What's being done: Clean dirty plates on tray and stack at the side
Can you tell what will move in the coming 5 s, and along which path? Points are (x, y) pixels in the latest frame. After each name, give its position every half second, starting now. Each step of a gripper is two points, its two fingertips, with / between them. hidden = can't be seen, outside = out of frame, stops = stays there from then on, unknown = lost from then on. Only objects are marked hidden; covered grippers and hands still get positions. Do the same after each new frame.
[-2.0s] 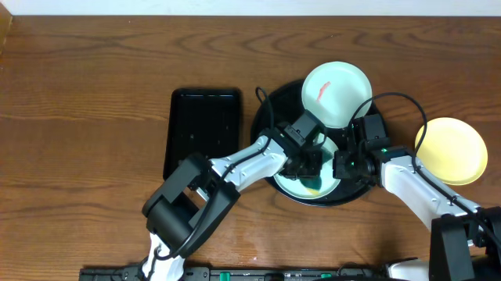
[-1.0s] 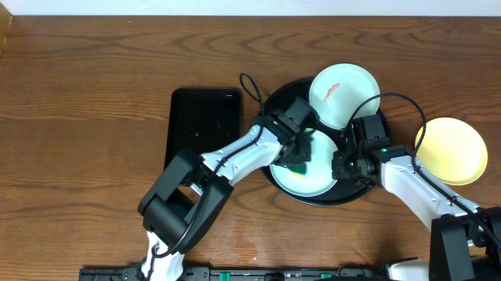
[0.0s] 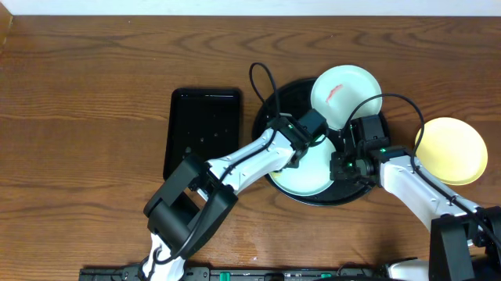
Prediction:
green and yellow sponge: (288, 156) (274, 140) (227, 144) (200, 148) (202, 153) stops
mint green plate: (302, 162) (302, 165) (303, 165) (303, 164) (305, 162) (309, 149) (314, 137) (313, 136) (315, 136) stops
robot's left gripper: (267, 152)/(269, 153) (253, 137)/(255, 137) (195, 126)/(197, 126) (190, 142)/(209, 137) (181, 130)/(212, 123) stops
robot's right gripper: (337, 169)/(337, 169) (338, 169)/(338, 169) (339, 168)/(339, 168) (339, 168)/(339, 168) (341, 158)/(341, 158) (359, 133)/(359, 133) (352, 127)/(352, 127) (338, 132)/(338, 132) (343, 132)/(343, 132) stops

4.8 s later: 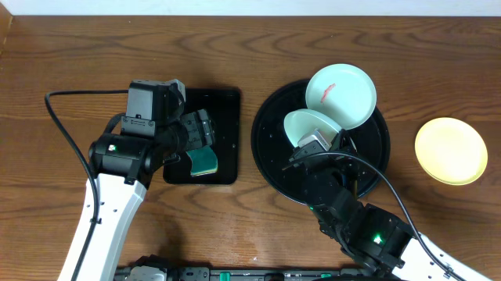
mint green plate: (318, 136) (317, 137) (317, 138) (345, 126) (427, 130) (441, 129) (435, 126) stops
mint green plate: (341, 97) (341, 97) (341, 97) (341, 97) (341, 97) (341, 97) (341, 97) (341, 97) (341, 97) (337, 106) (330, 118)
yellow plate: (451, 151) (451, 151) (451, 151) (451, 151) (451, 151) hidden hidden hidden (433, 127) stops
robot's right gripper: (343, 132)/(343, 132) (343, 132)/(343, 132) (345, 132)/(345, 132) (382, 125)/(382, 125) (468, 153)/(468, 153) (483, 161)/(489, 172) (387, 112)/(405, 120) (368, 108)/(384, 108) (368, 94)/(383, 95) (371, 109)/(371, 109) (358, 134)/(358, 134)

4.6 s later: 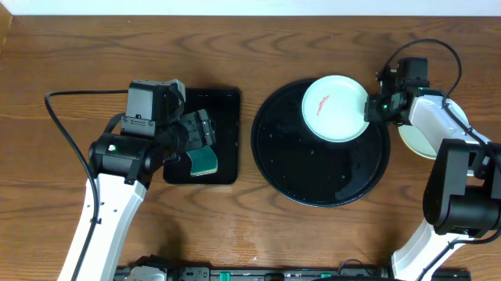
green and yellow sponge: (202, 153) (202, 153) (202, 153) (202, 153) (202, 153) (203, 154) (205, 156) (206, 156) (207, 158) (228, 140) (261, 135)
mint green plate: (336, 108) (328, 121) (321, 133) (313, 145) stops
robot's left gripper: (181, 131)/(212, 123) (181, 131)/(212, 123) (181, 131)/(212, 123) (181, 132)/(213, 125) (182, 139)/(211, 133) (186, 153)/(206, 146) (198, 152)/(201, 151) (195, 153)/(210, 148) (204, 154)/(205, 154) (214, 135)/(216, 135) (284, 128)/(286, 128)
robot's right gripper: (371, 113)/(371, 113) (352, 139)/(352, 139) (341, 139)/(357, 139) (344, 141)/(346, 141) (346, 148)/(346, 148) (346, 149)/(346, 149) (346, 149)/(346, 149) (346, 149)/(346, 149) (346, 149)/(346, 149) (346, 149)/(346, 149) (342, 149)/(342, 149)

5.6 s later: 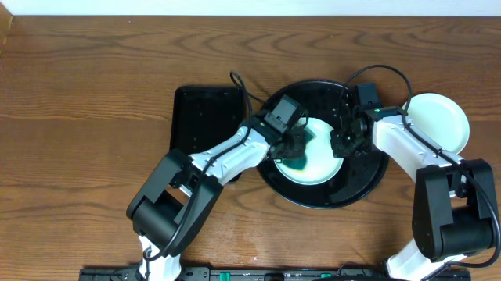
green and yellow sponge: (297, 150) (287, 148) (311, 154) (297, 156) (288, 148) (302, 150) (315, 161) (292, 160) (261, 144) (205, 140) (205, 144)
robot's left gripper: (292, 148)/(294, 148) (285, 141)/(287, 141) (313, 151)/(316, 151) (289, 152)/(290, 152) (278, 140)/(279, 140) (307, 145)/(308, 144) (320, 159)/(322, 159) (282, 156)/(284, 156) (255, 134)/(257, 133) (197, 134)/(198, 134) (193, 141)/(212, 135)

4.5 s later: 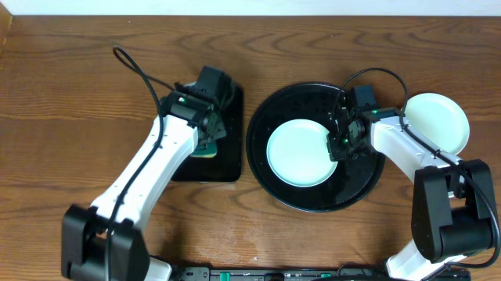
mint green plate: (302, 153) (305, 145) (308, 137) (310, 130) (310, 130) (310, 130) (311, 130) (311, 130) (311, 130) (313, 123) (318, 121)
robot's left gripper: (197, 134)/(198, 134) (193, 141)/(212, 135) (176, 138)/(209, 129) stops
robot's right gripper: (336, 153)/(336, 153) (335, 152)/(336, 152) (337, 135)/(337, 135) (343, 116)/(343, 116) (337, 116)/(337, 116) (330, 123)/(330, 123) (331, 122)/(331, 122) (331, 122)/(331, 122) (331, 122)/(331, 122) (332, 120)/(332, 120) (347, 118)/(347, 118)

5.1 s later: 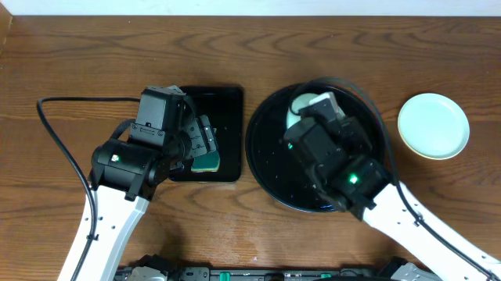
mint green plate: (319, 121) (350, 112) (392, 114) (437, 127) stops
robot's right gripper: (346, 119)/(346, 119) (362, 113)/(362, 113) (463, 127)/(463, 127) (461, 133)/(473, 149) (396, 108)/(413, 115) (347, 159)/(381, 144) (346, 163)/(387, 132) (336, 190)/(373, 165) (340, 174)/(380, 154) stops

